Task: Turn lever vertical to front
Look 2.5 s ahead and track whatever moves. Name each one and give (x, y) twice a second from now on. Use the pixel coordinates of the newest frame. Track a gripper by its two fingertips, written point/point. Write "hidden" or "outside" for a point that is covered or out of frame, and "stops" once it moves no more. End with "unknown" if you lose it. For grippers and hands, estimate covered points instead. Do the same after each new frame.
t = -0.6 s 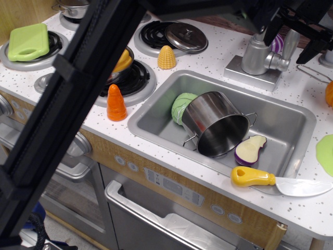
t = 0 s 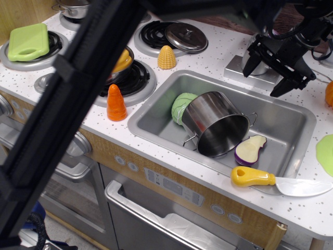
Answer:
silver faucet lever: hidden (287, 50) (287, 50) (287, 51) (286, 54) (281, 67)
black robot gripper: (245, 76)/(272, 96) (258, 46)/(286, 67) (268, 38)/(295, 58) (276, 36)/(301, 52) (276, 52)/(292, 62) (267, 74)/(284, 82)

